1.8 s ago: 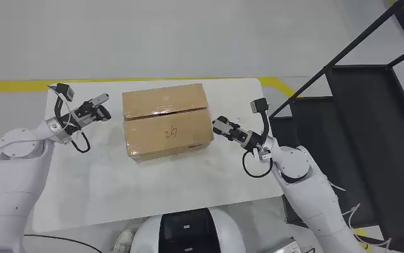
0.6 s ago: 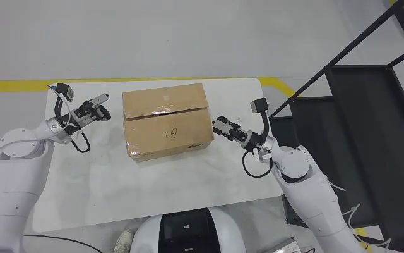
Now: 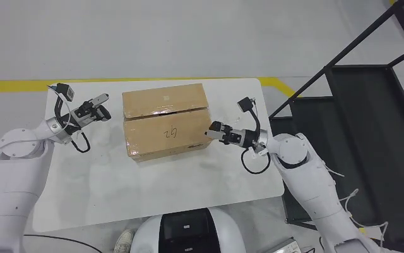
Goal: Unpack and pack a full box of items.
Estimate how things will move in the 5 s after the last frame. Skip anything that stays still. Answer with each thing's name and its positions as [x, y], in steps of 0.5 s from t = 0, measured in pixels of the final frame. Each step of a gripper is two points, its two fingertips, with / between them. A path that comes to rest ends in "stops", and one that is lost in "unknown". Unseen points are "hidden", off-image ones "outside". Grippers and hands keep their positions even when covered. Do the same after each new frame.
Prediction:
cardboard box: [168, 122] [168, 122] [168, 125] [168, 130] [168, 132] [168, 132] [168, 130] [168, 127] [167, 125] [168, 127] [169, 129]
robot's left gripper: [111, 110]/[106, 95] [111, 110]/[106, 95] [111, 110]/[106, 95] [111, 110]/[106, 95] [111, 110]/[106, 95] [111, 110]/[106, 95] [123, 116]/[116, 104] [129, 107]/[119, 91] [138, 82]/[125, 63] [128, 74]/[133, 59] [132, 84]/[145, 72]
robot's right gripper: [207, 134]/[210, 129] [208, 114]/[215, 112] [203, 118]/[207, 115] [209, 153]/[202, 142] [194, 181]/[201, 168] [191, 175]/[198, 164] [205, 157]/[200, 149] [214, 154]/[207, 148] [210, 156]/[205, 151] [213, 156]/[209, 152] [211, 160]/[208, 153]

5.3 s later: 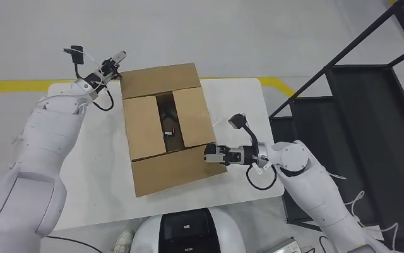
cardboard box: [170, 127] [170, 127] [168, 127] [165, 126] [163, 126] [161, 126] [161, 126] stops
robot's left gripper: [118, 70]/[124, 53] [98, 84]/[97, 68] [88, 95]/[84, 81] [87, 102]/[78, 87] [74, 92]/[42, 76] [99, 113]/[83, 90] [102, 135]/[102, 110] [121, 131]/[124, 107] [114, 103]/[109, 82] [160, 107]/[168, 97] [172, 102]/[186, 93]
robot's right gripper: [207, 159]/[205, 152] [168, 146]/[185, 137] [151, 145]/[172, 139] [133, 143]/[149, 140] [98, 169]/[116, 160] [101, 167]/[120, 159] [136, 136]/[144, 130] [181, 139]/[184, 132] [199, 136]/[203, 132] [224, 136]/[227, 134] [229, 140]/[231, 138]

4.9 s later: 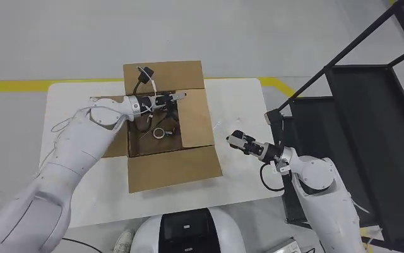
robot's left gripper: [171, 102]/[185, 95] [183, 92]/[191, 79] [213, 95]/[216, 79] [219, 100]/[223, 85] [185, 75]/[186, 62] [144, 82]/[139, 73] [100, 108]/[100, 104] [86, 107]/[84, 102] [83, 105]/[78, 98] stops
robot's right gripper: [228, 139]/[231, 137] [226, 143]/[229, 139] [226, 150]/[227, 144] [212, 152]/[215, 144] [221, 142]/[228, 136] [221, 131]/[236, 131] [205, 135]/[224, 134] [194, 147]/[215, 140] [176, 142]/[200, 126] [156, 147]/[184, 130] [156, 147]/[184, 130]

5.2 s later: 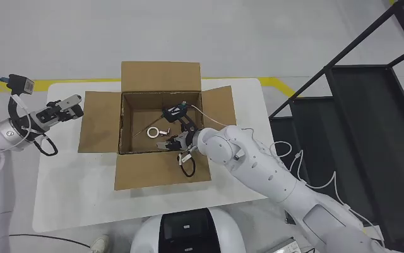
robot's right gripper: [156, 147]/[184, 130] [156, 147]/[184, 130] [156, 147]/[184, 130] [155, 145]/[182, 125] [149, 137]/[174, 117] [149, 133]/[175, 113] [156, 127]/[182, 109] [162, 124]/[175, 114] [164, 125]/[174, 118] [168, 122]/[169, 122] [161, 123]/[178, 112]

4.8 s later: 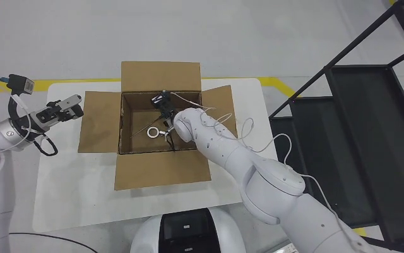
T-handle hex key: [155, 121] [155, 121] [155, 122] [154, 123] [154, 123] [154, 123] [154, 123] [154, 124] [153, 128] stops
robot's left gripper: [83, 105]/[78, 98] [83, 105]/[78, 98] [83, 105]/[78, 98] [83, 105]/[78, 98] [83, 105]/[78, 98] [69, 103]/[73, 94] [88, 125]/[90, 111] [95, 126]/[96, 122] [100, 139]/[100, 139] [95, 143]/[96, 140] [66, 129]/[60, 120]
robot's right gripper: [165, 118]/[170, 116] [158, 127]/[182, 114] [169, 122]/[169, 121] [167, 118]/[168, 118] [157, 124]/[157, 123] [148, 133]/[164, 117] [147, 136]/[168, 115] [147, 136]/[168, 115] [147, 136]/[168, 115] [147, 136]/[168, 115] [150, 141]/[171, 118]

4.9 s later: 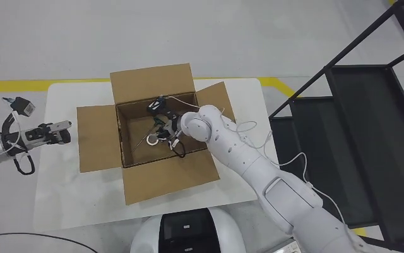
T-handle hex key: [151, 130] [151, 130] [151, 130] [150, 131] [150, 133] [150, 134] [150, 134] [150, 134] [149, 134] [150, 135] [155, 138]
robot's left gripper: [72, 133]/[68, 123] [61, 125]/[52, 120] [60, 124]/[51, 122] [58, 123]/[47, 122] [58, 122]/[47, 122] [61, 120]/[50, 119] [57, 120]/[46, 120] stops
robot's right gripper: [149, 139]/[171, 117] [153, 135]/[169, 119] [158, 131]/[170, 119] [161, 130]/[167, 124] [164, 128]/[164, 128] [155, 130]/[165, 120] [153, 134]/[168, 120] [158, 132]/[165, 124] [161, 128]/[162, 128] [161, 122]/[161, 121] [168, 130]/[170, 128]

